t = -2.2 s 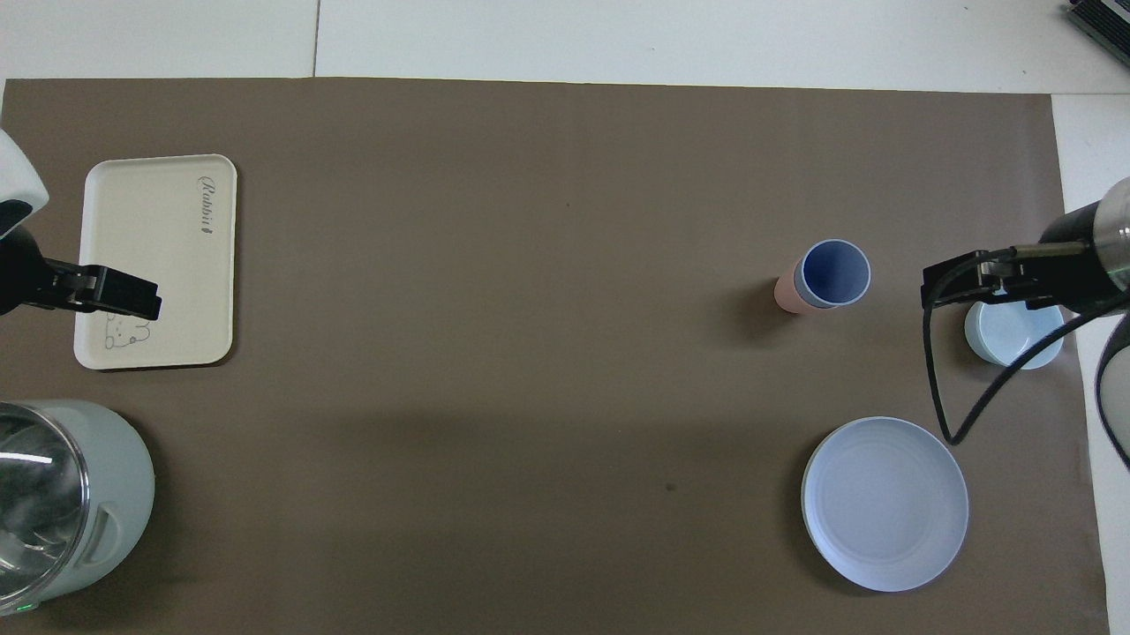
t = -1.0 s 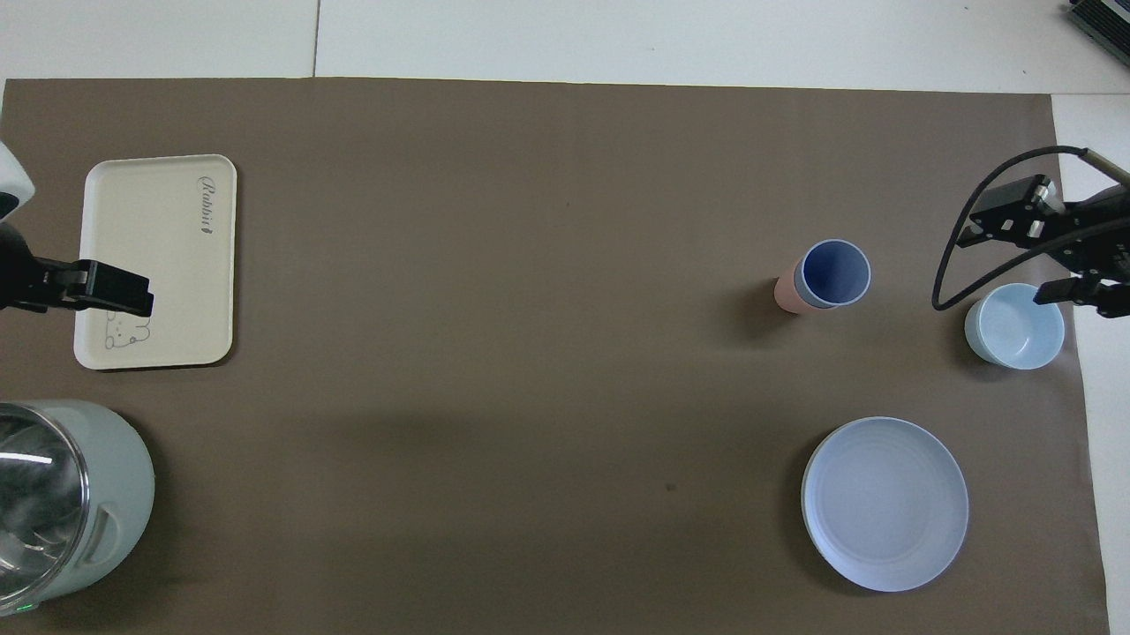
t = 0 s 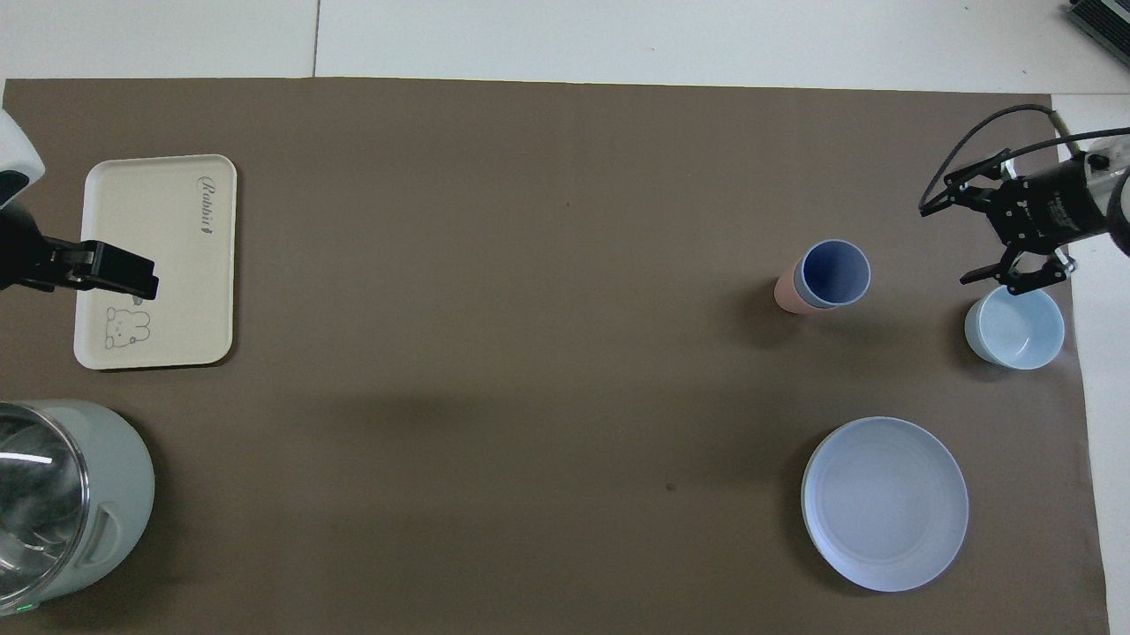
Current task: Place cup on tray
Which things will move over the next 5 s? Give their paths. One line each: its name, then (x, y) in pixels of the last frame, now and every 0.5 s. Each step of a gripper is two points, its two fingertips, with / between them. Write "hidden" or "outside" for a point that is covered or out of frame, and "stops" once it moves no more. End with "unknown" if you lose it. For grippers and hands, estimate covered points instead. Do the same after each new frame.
blue cup: (823, 279) (823, 279) (823, 279) (823, 279) (818, 279) (782, 284) (721, 283) (600, 274) (549, 271) (534, 270) (532, 264)
pink cup: (814, 282) (814, 282) (814, 282) (814, 282) (810, 283) (775, 288) (717, 287) (603, 279) (556, 277) (545, 277) (545, 272)
robot's left gripper: (148, 287)/(52, 281) (150, 287)/(54, 280) (153, 288)/(57, 281) (154, 289)/(58, 281) (155, 290)/(59, 283) (156, 291)/(60, 283) (207, 285)/(117, 286) (463, 258)/(379, 291) (519, 273)/(456, 301) (520, 272)/(476, 292) (502, 274)/(499, 275)
robot's right gripper: (936, 274)/(904, 214) (892, 284)/(868, 228) (851, 297)/(831, 242) (834, 310)/(817, 255) (809, 317)/(795, 262) (764, 320)/(751, 273) (694, 320)/(680, 269) (592, 311)/(586, 255) (545, 312)/(543, 254) stops

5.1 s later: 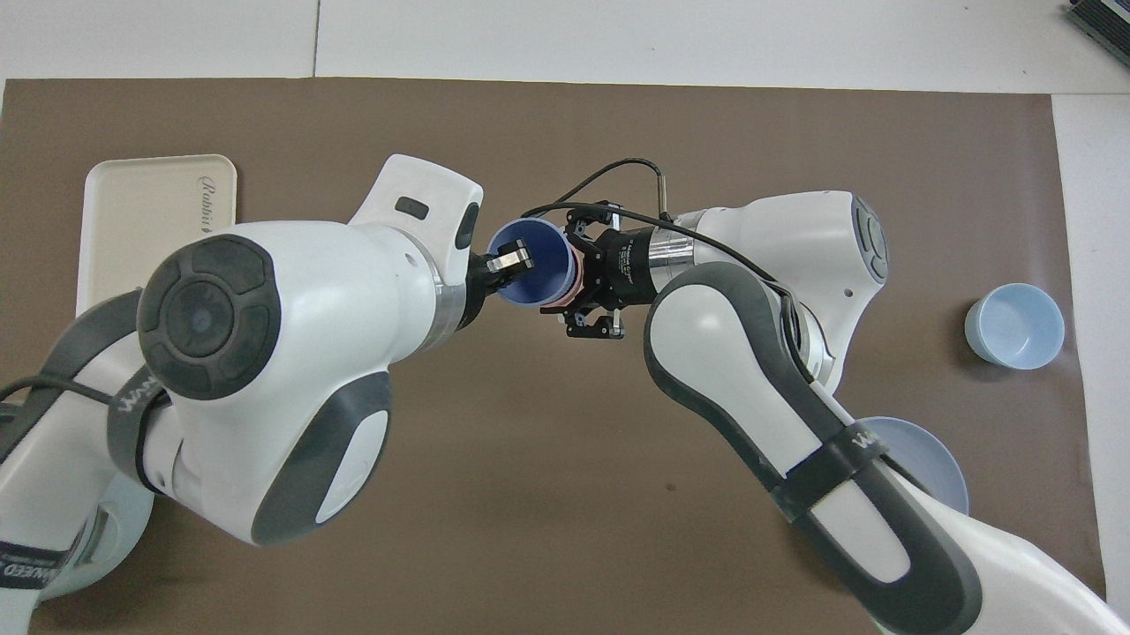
blue cup: (531, 263) (403, 236) (232, 234) (139, 242) (139, 260) stops
pink cup: (546, 272) (580, 241) (668, 218) (756, 223) (822, 254) (846, 270) (853, 277) stops
robot's left gripper: (500, 272)/(497, 273) (389, 266)/(385, 268) (134, 237)/(131, 238) (94, 244)/(91, 244) (109, 261)/(107, 261) (113, 260)/(92, 262) (108, 241)/(34, 234) (196, 290)/(112, 275) (160, 305)/(58, 290) (161, 302)/(61, 289) (145, 303)/(46, 293)
robot's right gripper: (546, 305)/(546, 247) (561, 287)/(566, 229) (665, 253)/(677, 200) (758, 269)/(766, 220) (807, 293)/(810, 245) (830, 301)/(832, 254) (829, 308)/(832, 258) (856, 318)/(857, 259) (917, 336)/(905, 277) (975, 333)/(929, 288) (952, 340)/(882, 319)

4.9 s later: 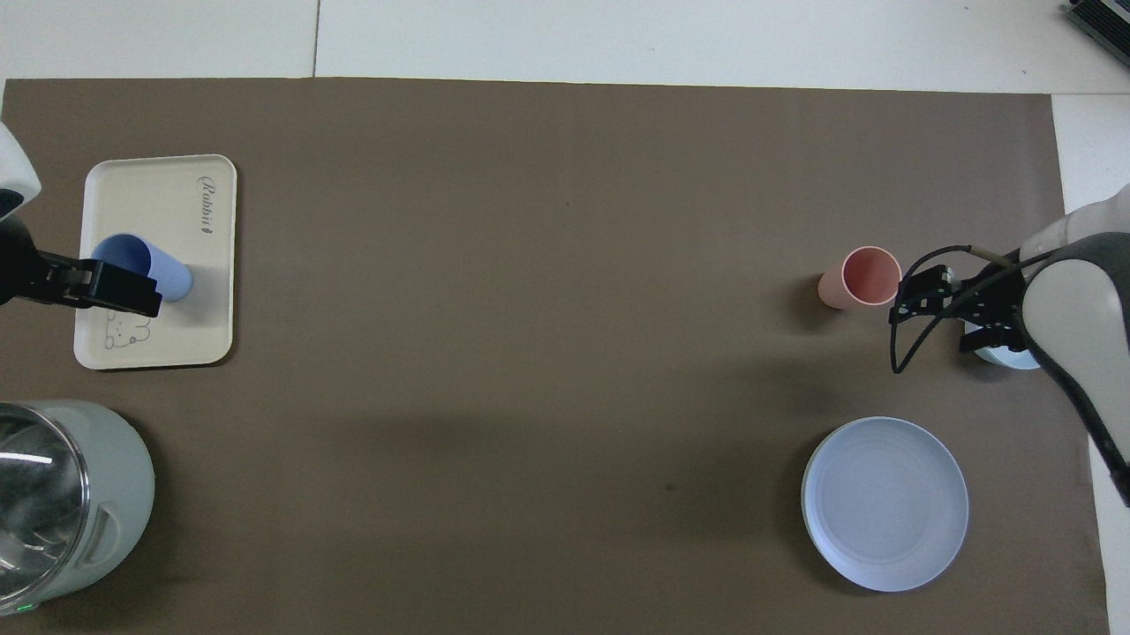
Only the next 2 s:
robot's right gripper: (958, 342)/(891, 317) (938, 332)/(859, 320) (1028, 292)/(932, 280) (1086, 307)/(979, 296) (1077, 317)/(972, 306)

